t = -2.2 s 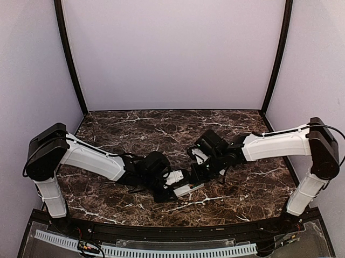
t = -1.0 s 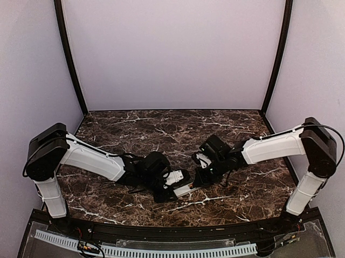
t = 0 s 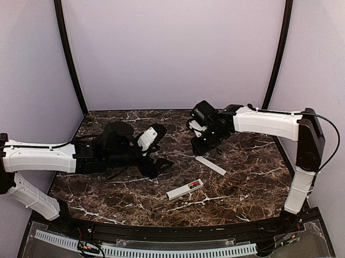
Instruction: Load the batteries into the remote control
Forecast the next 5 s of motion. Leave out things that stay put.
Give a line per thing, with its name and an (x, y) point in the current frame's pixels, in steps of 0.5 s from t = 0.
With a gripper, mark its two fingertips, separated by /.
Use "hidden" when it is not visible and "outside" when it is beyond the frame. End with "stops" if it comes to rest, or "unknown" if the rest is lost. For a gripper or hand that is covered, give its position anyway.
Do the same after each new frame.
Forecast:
robot's left gripper: (159, 148)/(172, 164) (148, 149)/(163, 161) stops
robot's right gripper: (195, 152)/(202, 148) (196, 158)/(200, 156) (199, 162)/(202, 159) (201, 161)/(202, 161) (199, 160)/(203, 158) (198, 164)/(208, 159) (198, 158)/(206, 153) (199, 155)/(202, 153) (200, 158)/(202, 157) stops

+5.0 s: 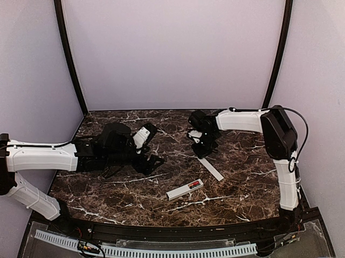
white battery cover: (210, 168) (210, 163) (204, 155) (195, 144) (192, 142) (184, 139) (166, 128) (165, 131) (183, 126) (211, 130) (217, 134)
robot's left gripper: (149, 149)/(163, 161) (151, 149)/(164, 159) (175, 148)/(188, 150) (186, 138)/(196, 138) (190, 137)/(193, 137) (186, 137)/(187, 137) (168, 125)/(168, 125) (165, 129)/(166, 132) (156, 133)/(165, 145) (173, 181)/(184, 198) (180, 185)/(186, 197)
robot's right gripper: (201, 157)/(201, 157) (202, 149)/(202, 149) (198, 132)/(198, 132) (187, 123)/(188, 123) (187, 121)/(187, 121) (189, 119)/(196, 115) (178, 150)/(178, 138) (165, 151)/(165, 151) (182, 138)/(182, 138) (210, 145)/(210, 145) (214, 148)/(214, 148)

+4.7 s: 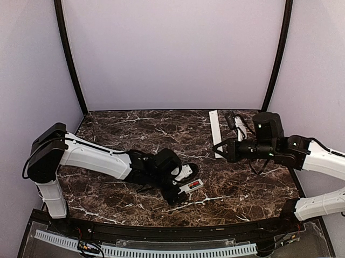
white remote control: (185, 190) (187, 194) (188, 198) stops
white battery cover: (216, 134) (217, 133) (217, 133) (204, 131) (186, 127) (170, 124) (169, 125) (170, 129) (170, 141) (168, 156) (168, 156)
robot's left gripper: (177, 182)/(186, 200) (182, 189)/(186, 198) (186, 197)/(186, 204) (184, 170)/(189, 189) (162, 118)/(180, 126) (163, 117)/(177, 119) (167, 115)/(174, 116) (167, 114)/(172, 116) (172, 123)/(174, 130) (174, 144)/(172, 154) (174, 144)/(172, 154)
robot's right gripper: (214, 148)/(214, 148) (214, 148)/(214, 148) (215, 148)/(215, 148) (209, 146)/(209, 146) (182, 142)/(182, 141) (172, 141)/(172, 140) (171, 140)/(171, 140) (178, 133)/(180, 130) (196, 151)/(196, 125) (174, 171)/(168, 147) (165, 172)/(160, 162)

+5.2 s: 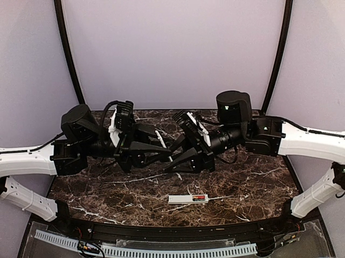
white battery cover: (168, 155) (178, 141) (179, 134) (179, 135) (173, 133) (165, 130) (163, 130) (163, 130) (165, 134) (176, 153) (186, 171)
robot's left gripper: (173, 142)/(171, 152) (163, 121)/(164, 148) (162, 125)/(170, 132) (166, 125)/(167, 126) (165, 126)/(165, 126) (151, 122)/(151, 122) (151, 123)/(151, 123) (151, 122)/(151, 122) (151, 122)/(151, 122) (146, 122)/(154, 123) (141, 140)/(151, 154)
robot's right gripper: (165, 170)/(161, 161) (172, 153)/(173, 145) (173, 142)/(178, 135) (171, 144)/(176, 137) (170, 147)/(181, 132) (168, 144)/(180, 120) (157, 141)/(166, 125) (158, 136)/(163, 128) (158, 135)/(164, 127) (162, 136)/(166, 129) (185, 173)/(186, 167)

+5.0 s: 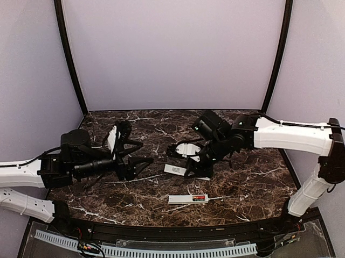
white battery cover: (187, 173) (187, 187) (187, 194) (189, 197) stops
robot's left gripper: (143, 144)/(153, 159) (154, 175)/(158, 194) (155, 174)/(158, 194) (155, 174)/(158, 194) (155, 172)/(159, 193) (155, 172)/(159, 192) (155, 172)/(159, 194) (158, 175)/(160, 198) stops
robot's right gripper: (186, 176)/(186, 170) (190, 196)/(190, 190) (187, 198)/(186, 192) (189, 201)/(189, 196) (189, 201)/(189, 196) (188, 202)/(188, 197) (188, 204)/(188, 194) (187, 202)/(187, 192) (188, 204)/(187, 192) (189, 203)/(189, 191) (187, 207)/(186, 187)

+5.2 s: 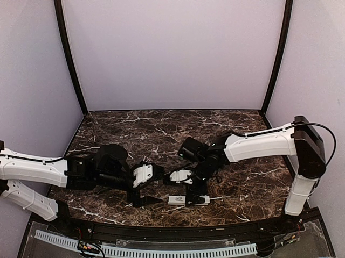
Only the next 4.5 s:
robot's left gripper: (160, 177)/(162, 201) (174, 183)/(171, 208) (183, 191)/(181, 210) (182, 195)/(181, 209) (183, 197)/(183, 205) (184, 198)/(183, 205) (184, 197)/(184, 207) (167, 187)/(168, 205) (154, 191)/(156, 201) (164, 198)/(166, 204)
robot's right gripper: (187, 205)/(186, 184) (214, 147)/(229, 140) (225, 180)/(229, 180) (219, 203)/(220, 203) (215, 202)/(215, 202) (215, 202)/(216, 202) (215, 200)/(215, 200) (224, 198)/(225, 198) (219, 199)/(219, 199) (207, 201)/(207, 201)

